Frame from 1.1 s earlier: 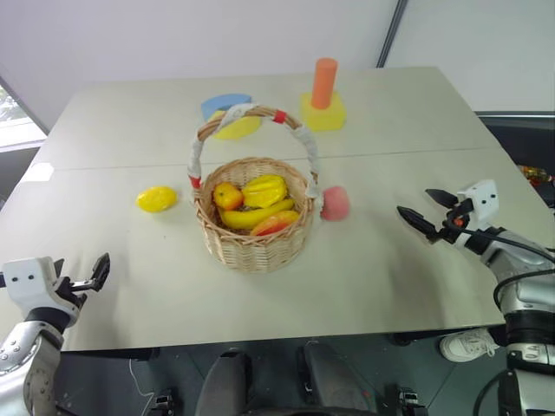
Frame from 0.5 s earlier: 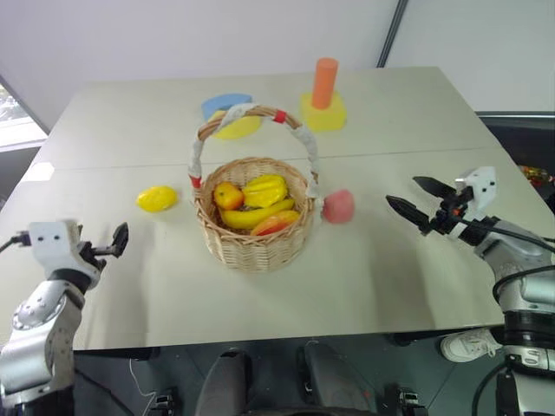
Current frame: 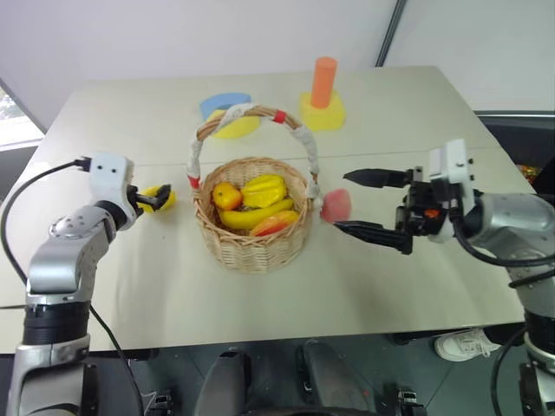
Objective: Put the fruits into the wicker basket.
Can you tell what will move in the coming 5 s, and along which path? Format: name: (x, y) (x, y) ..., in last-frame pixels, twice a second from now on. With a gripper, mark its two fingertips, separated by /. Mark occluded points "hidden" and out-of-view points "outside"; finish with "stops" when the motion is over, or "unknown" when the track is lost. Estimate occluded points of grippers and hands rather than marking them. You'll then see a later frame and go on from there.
yellow lemon: (157, 198) (157, 198) (157, 197) (196, 195) (273, 190) (263, 199) (263, 199) (263, 199) (264, 200) (266, 200) (272, 196)
pink peach: (336, 205) (339, 206) (343, 207) (344, 207) (344, 207) (344, 207) (345, 203) (312, 198) (267, 210) (243, 230) (244, 231)
wicker basket: (255, 208) (257, 207) (260, 206) (261, 206) (261, 206) (261, 206) (261, 206) (261, 206) (262, 206) (265, 206) (273, 201)
small orange fruit: (227, 196) (229, 195) (232, 194) (232, 193) (232, 193) (232, 193) (232, 193) (232, 193) (234, 193) (236, 192) (242, 189)
yellow ridged fruit: (265, 191) (267, 190) (269, 189) (270, 189) (270, 189) (274, 189) (274, 189) (274, 189) (275, 189) (277, 189) (284, 185)
yellow banana: (256, 217) (258, 216) (260, 215) (260, 215) (260, 215) (262, 217) (262, 217) (262, 217) (263, 217) (265, 217) (272, 212)
red-orange mango: (276, 224) (278, 223) (280, 223) (281, 223) (281, 223) (284, 224) (284, 224) (284, 224) (287, 224) (290, 224) (297, 219)
left gripper: (136, 186)/(170, 185) (144, 189)/(171, 196) (150, 190)/(169, 203) (190, 187)/(211, 203) (267, 179)/(289, 200) (239, 192)/(265, 230) (230, 201)/(256, 237) (208, 198)/(235, 230) (197, 196)/(227, 227) (202, 195)/(233, 226) (206, 192)/(236, 223)
right gripper: (343, 176)/(332, 224) (335, 179)/(325, 228) (332, 184)/(322, 234) (334, 176)/(323, 224) (341, 165)/(328, 209) (361, 190)/(338, 214) (352, 199)/(336, 213) (322, 191)/(306, 214) (299, 185)/(284, 221) (310, 176)/(293, 214) (331, 160)/(311, 180)

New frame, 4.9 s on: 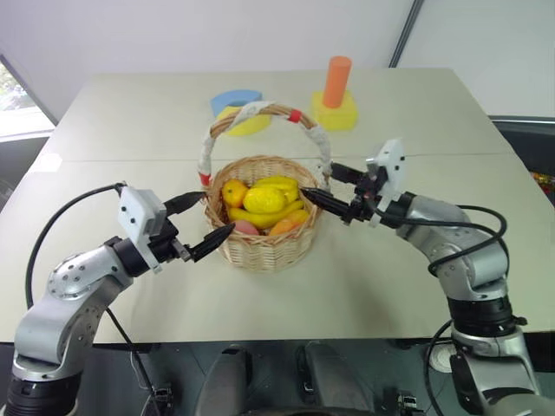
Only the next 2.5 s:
yellow lemon: (265, 200) (299, 178) (414, 140) (419, 148) (436, 162) (443, 166)
pink peach: (244, 231) hidden hidden (391, 146) (411, 148) (419, 148)
wicker basket: (265, 206) (305, 179) (422, 140) (420, 149) (433, 156) (439, 161)
small orange fruit: (236, 192) (268, 173) (396, 128) (429, 136) (462, 157) (471, 166)
yellow ridged fruit: (277, 189) (309, 169) (431, 140) (444, 160) (456, 173) (454, 181)
yellow banana: (265, 217) (302, 193) (422, 155) (413, 162) hidden hidden
red-orange mango: (290, 224) (328, 198) hidden hidden hidden hidden
left gripper: (206, 192)/(236, 224) (206, 191)/(236, 220) (213, 186)/(242, 215) (152, 204)/(187, 223) (136, 211)/(173, 227) (137, 207)/(173, 223)
right gripper: (323, 165)/(300, 188) (366, 143)/(356, 147) (476, 128)/(469, 154) (444, 167)/(424, 182) (414, 173)/(392, 190) (416, 163)/(395, 183)

